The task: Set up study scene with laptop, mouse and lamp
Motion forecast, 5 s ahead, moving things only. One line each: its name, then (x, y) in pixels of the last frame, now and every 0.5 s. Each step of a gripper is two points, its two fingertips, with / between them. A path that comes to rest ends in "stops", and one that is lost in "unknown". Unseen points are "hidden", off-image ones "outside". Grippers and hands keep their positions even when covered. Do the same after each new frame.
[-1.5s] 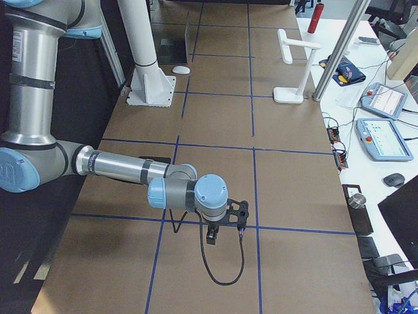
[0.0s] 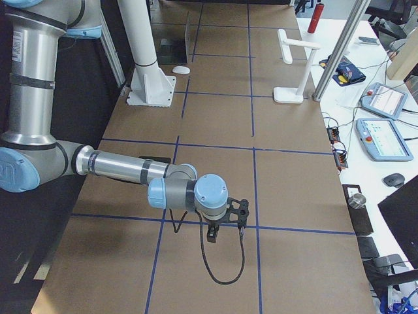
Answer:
robot's left gripper: outside outside outside outside outside outside/(209, 0) (193, 8)/(205, 12) (185, 18)/(197, 22) (183, 20)/(196, 22) (180, 21)/(192, 23) (178, 22)/(191, 25)
robot's right gripper: (219, 210)/(215, 234) (221, 207)/(218, 231) (222, 205)/(219, 230) (223, 204)/(221, 228) (223, 204)/(220, 229) (223, 202)/(220, 226) (224, 200)/(221, 224) (225, 198)/(223, 222) stops

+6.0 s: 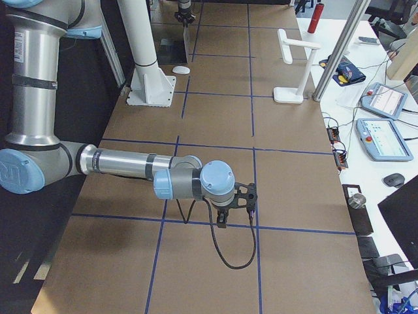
grey open laptop: (177, 46) (186, 45) (196, 44) (206, 45) (217, 53) (225, 62) (230, 72) (234, 80) (235, 83) (237, 84) (238, 85)
robot's left gripper: (183, 25)/(188, 26) (191, 22)/(192, 22) (203, 15)/(204, 15) (217, 15)/(218, 15) (229, 21)/(230, 21) (239, 31)/(240, 30) (245, 40)/(246, 40) (248, 49)/(249, 48) (251, 53)/(252, 53) (253, 56)/(253, 56) (254, 57)/(255, 57)

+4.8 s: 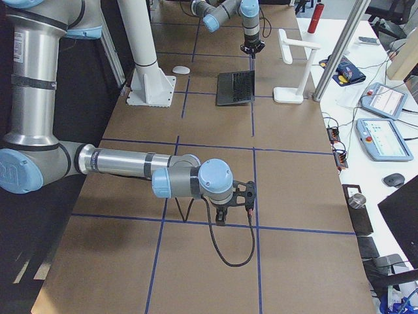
robot's left gripper: (254, 57)/(255, 56) (255, 58)/(256, 58) (249, 57)/(263, 55) (245, 53)/(261, 51) (233, 44)/(249, 44) (217, 38)/(230, 41) (204, 34)/(213, 41) (196, 45)/(200, 52) (192, 49)/(195, 56) (190, 51)/(191, 59) (190, 51)/(190, 59)
robot's right gripper: (226, 194)/(223, 218) (226, 194)/(223, 219) (226, 194)/(223, 219) (226, 194)/(224, 218) (229, 187)/(225, 210) (229, 167)/(225, 187) (223, 148)/(218, 164) (213, 149)/(207, 164) (196, 156)/(190, 171) (184, 157)/(177, 172) (172, 162)/(164, 176)

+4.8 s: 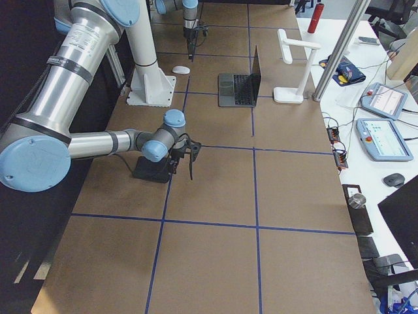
black mouse pad: (152, 169) (152, 169) (152, 169) (152, 169) (152, 169) (152, 169) (153, 171) (157, 168) (161, 164) (169, 157) (184, 147)
robot's right gripper: (175, 161)/(168, 176) (167, 162)/(159, 175) (164, 165)/(155, 179) (160, 168)/(152, 182) (157, 170)/(149, 184) (155, 172)/(148, 185) (153, 178)/(150, 183) (152, 181)/(152, 181) (158, 175)/(157, 175) (170, 159)/(170, 159) (184, 148)/(184, 148)

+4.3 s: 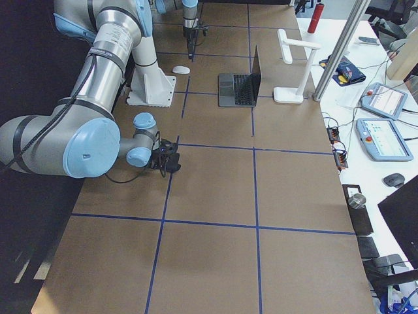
black mouse pad: (163, 162) (178, 151) (193, 141) (208, 130) (224, 119) (237, 110) (237, 113) (236, 116) (236, 118) stops
robot's right gripper: (165, 165)/(165, 165) (179, 152)/(179, 152) (191, 143)/(190, 144) (210, 127)/(210, 127) (226, 118)/(226, 118) (239, 111)/(239, 111) (239, 113)/(239, 113) (239, 111)/(239, 117) (244, 109)/(243, 122) (247, 110)/(246, 124) (246, 118)/(247, 132)

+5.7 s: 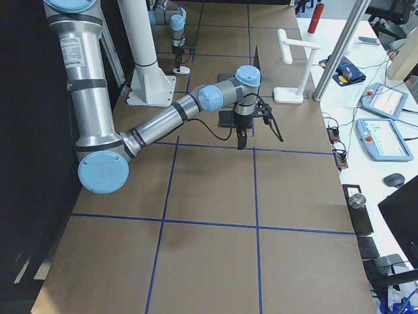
white computer mouse: (181, 70) (181, 70) (181, 70) (186, 69) (191, 67) (201, 74) (212, 81) (221, 90) (227, 100) (233, 107) (236, 110)
robot's left gripper: (181, 62)/(179, 71) (181, 65)/(179, 73) (181, 66)/(179, 75) (182, 69)/(181, 74) (190, 65)/(189, 71) (200, 65)/(200, 71) (211, 75)/(210, 80) (221, 90)/(221, 96) (228, 100)/(228, 106) (232, 107)/(233, 113) (235, 109)/(235, 116)
robot's right gripper: (239, 133)/(240, 149) (238, 134)/(240, 150) (238, 134)/(240, 150) (238, 135)/(240, 151) (237, 138)/(239, 154) (230, 155)/(232, 173) (223, 173)/(224, 194) (222, 180)/(224, 202) (221, 182)/(223, 204) stops

